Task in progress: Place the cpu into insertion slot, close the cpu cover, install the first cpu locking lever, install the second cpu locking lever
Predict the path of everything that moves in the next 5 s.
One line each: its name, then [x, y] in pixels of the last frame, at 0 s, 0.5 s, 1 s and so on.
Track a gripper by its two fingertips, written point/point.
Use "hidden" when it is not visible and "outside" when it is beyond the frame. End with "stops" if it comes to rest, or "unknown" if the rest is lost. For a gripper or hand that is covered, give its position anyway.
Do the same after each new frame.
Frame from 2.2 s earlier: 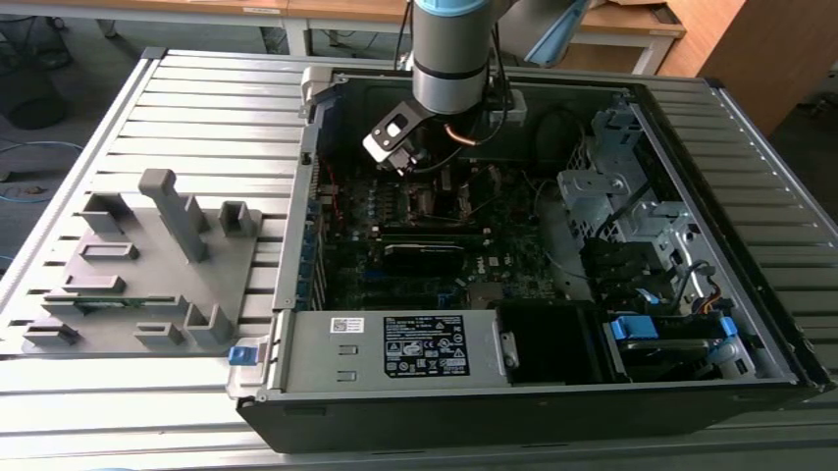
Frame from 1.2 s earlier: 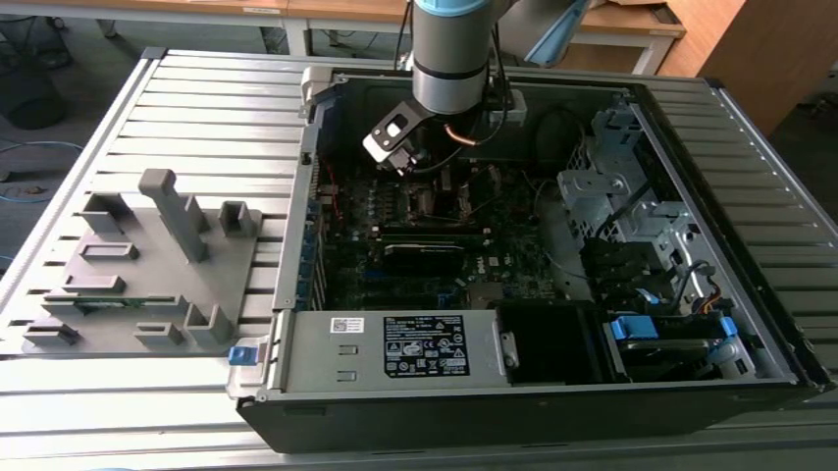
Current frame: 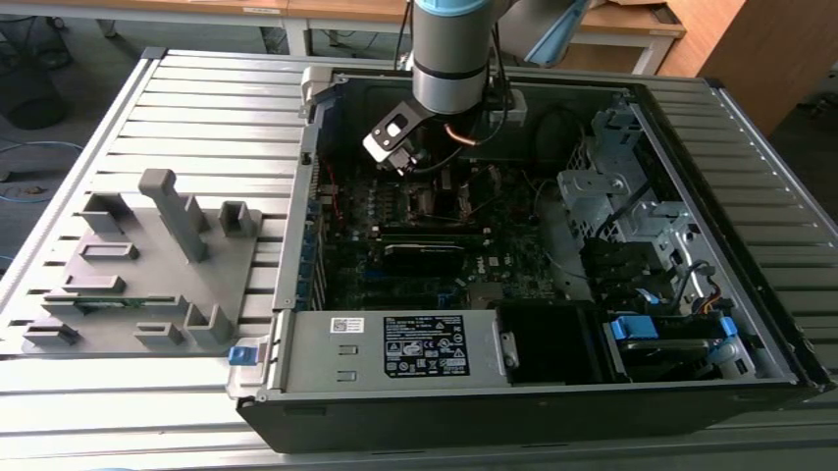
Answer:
gripper: [445, 217]/[441, 191] [445, 213]/[442, 186] [446, 210]/[442, 183] [446, 210]/[442, 183] [446, 210]/[442, 183] [446, 208]/[443, 186] [445, 203]/[443, 192] stops

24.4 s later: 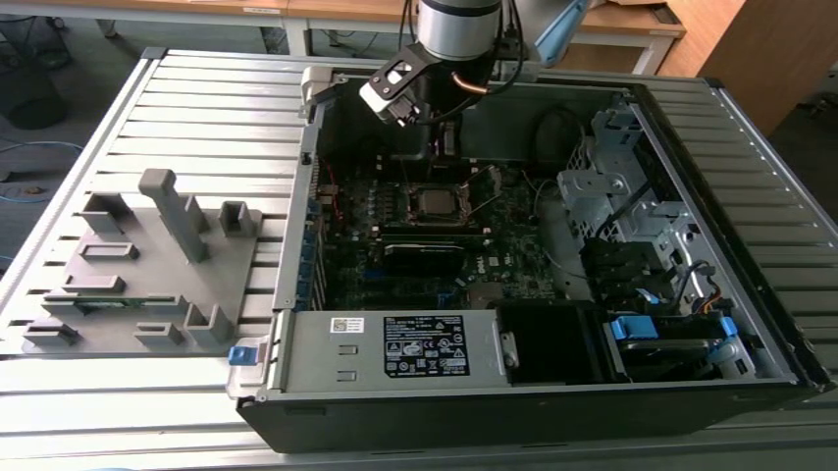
gripper: [442, 177]/[442, 177] [442, 177]/[442, 176] [442, 176]/[442, 176] [442, 176]/[442, 175] [442, 175]/[442, 175] [442, 175]/[442, 175] [444, 175]/[444, 175] [447, 175]/[447, 175] [452, 175]/[452, 175] [457, 175]/[457, 175] [460, 175]/[460, 174]

